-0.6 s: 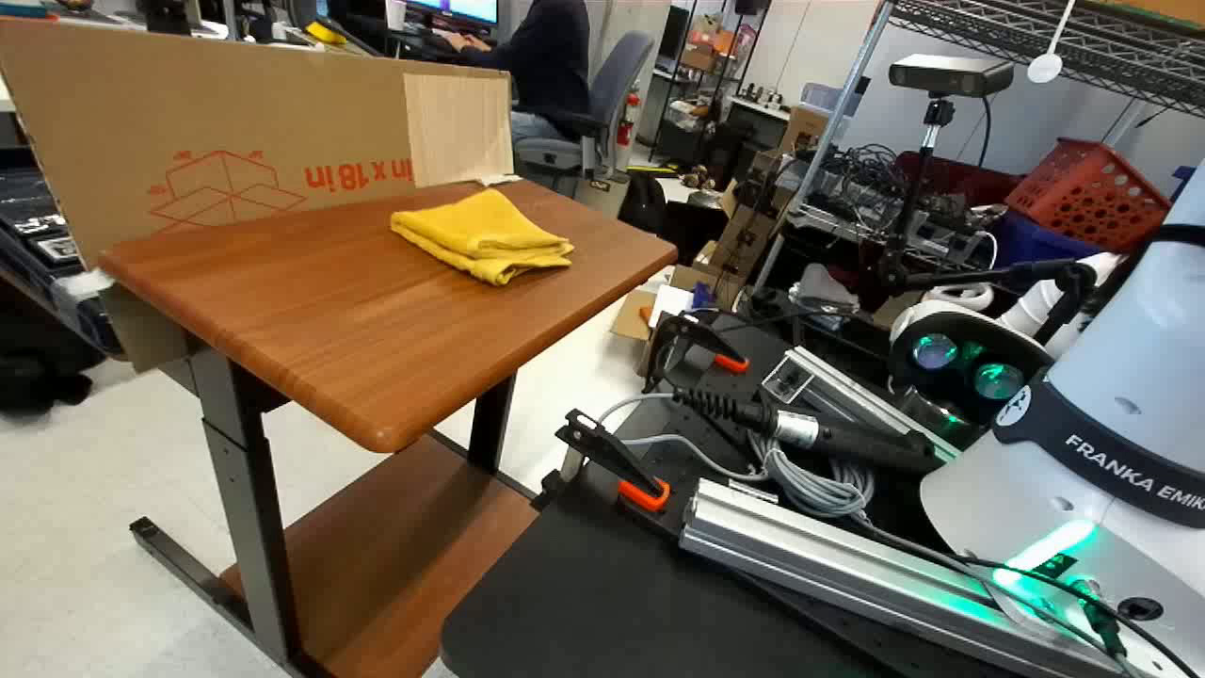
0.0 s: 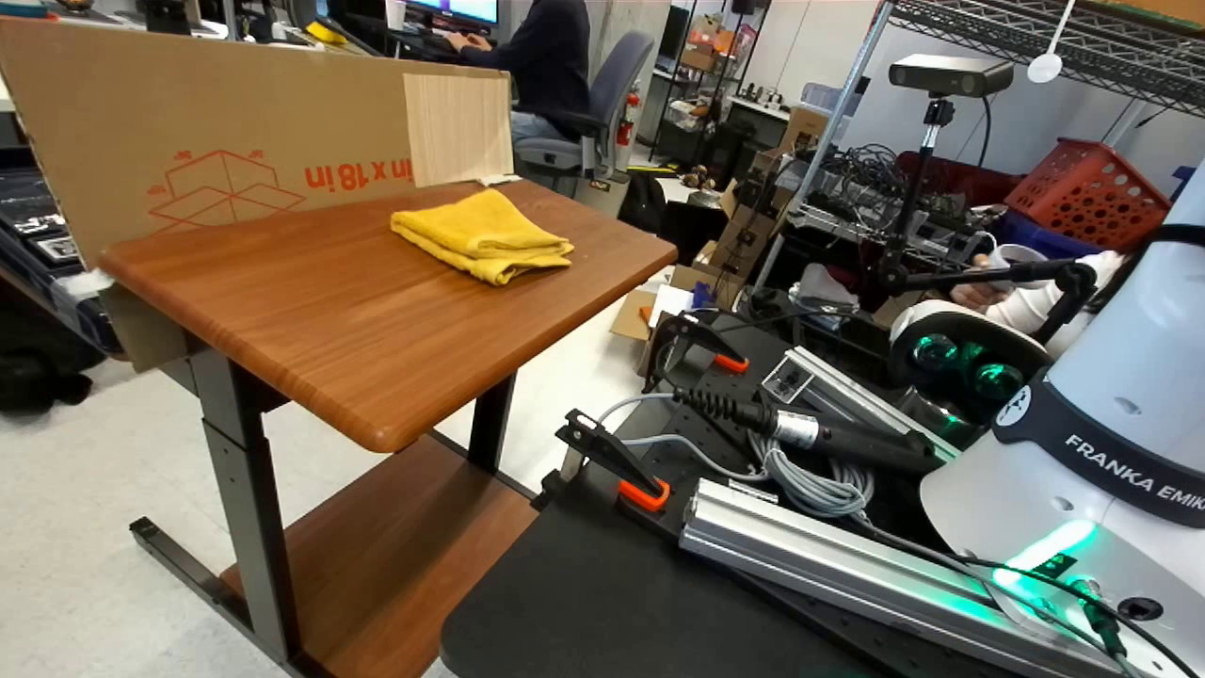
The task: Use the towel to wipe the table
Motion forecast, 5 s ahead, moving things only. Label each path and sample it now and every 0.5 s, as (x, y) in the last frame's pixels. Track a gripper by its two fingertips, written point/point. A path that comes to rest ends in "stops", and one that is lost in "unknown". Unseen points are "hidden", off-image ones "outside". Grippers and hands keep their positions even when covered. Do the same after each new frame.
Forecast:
yellow towel: (482, 235) (482, 235) (482, 235) (482, 235) (482, 235) (482, 238) (502, 238) (527, 237) (534, 236) (531, 235) (540, 216)
gripper: (744, 15)/outside (669, 20)/outside (548, 69)/(484, 18) (487, 130)/(413, 102) (483, 134)/(414, 109) (494, 211)/(434, 205) (508, 225)/(449, 222) (557, 218)/(501, 206) (557, 220)/(500, 208) (552, 246)/(495, 238) (578, 225)/(528, 212)

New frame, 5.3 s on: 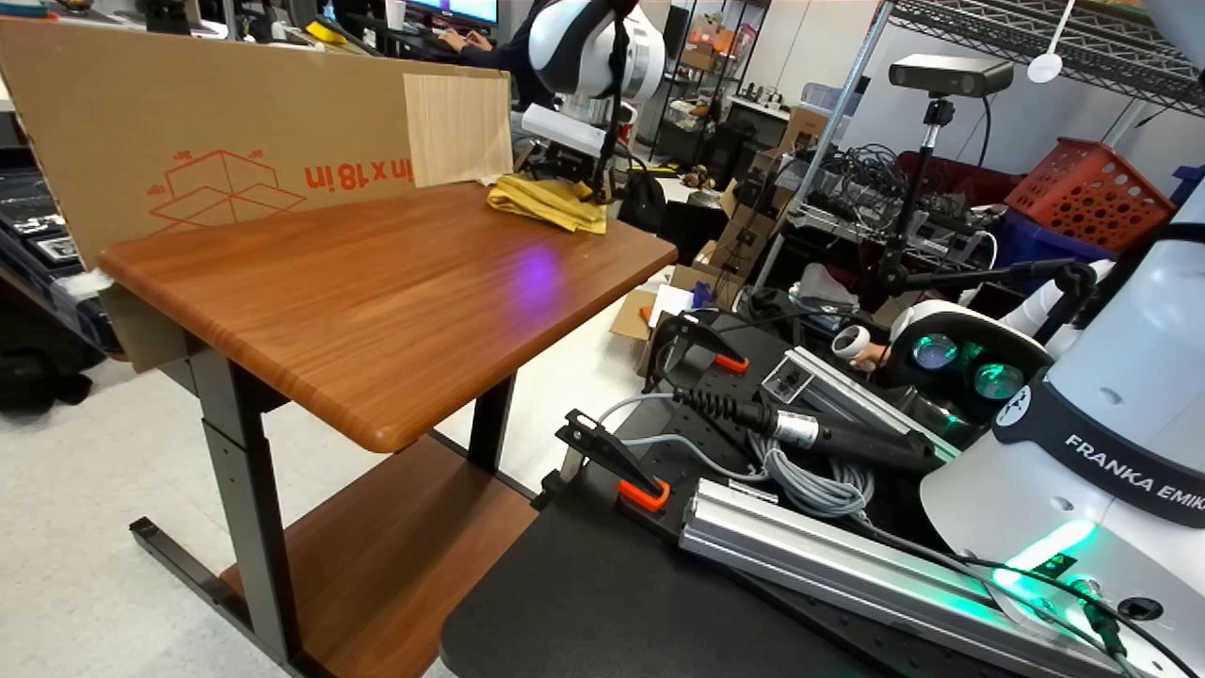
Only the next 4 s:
yellow towel: (548, 203) (506, 187) (533, 198) (582, 215) (576, 238) (500, 245) (412, 217) (394, 226) (382, 232)
gripper: (582, 218)/(537, 201) (542, 207)/(501, 185) (563, 213)/(517, 198) (613, 223)/(565, 219) (598, 237)/(547, 242) (525, 251)/(464, 246) (456, 230)/(391, 210) (432, 231)/(364, 210) (428, 257)/(355, 245)

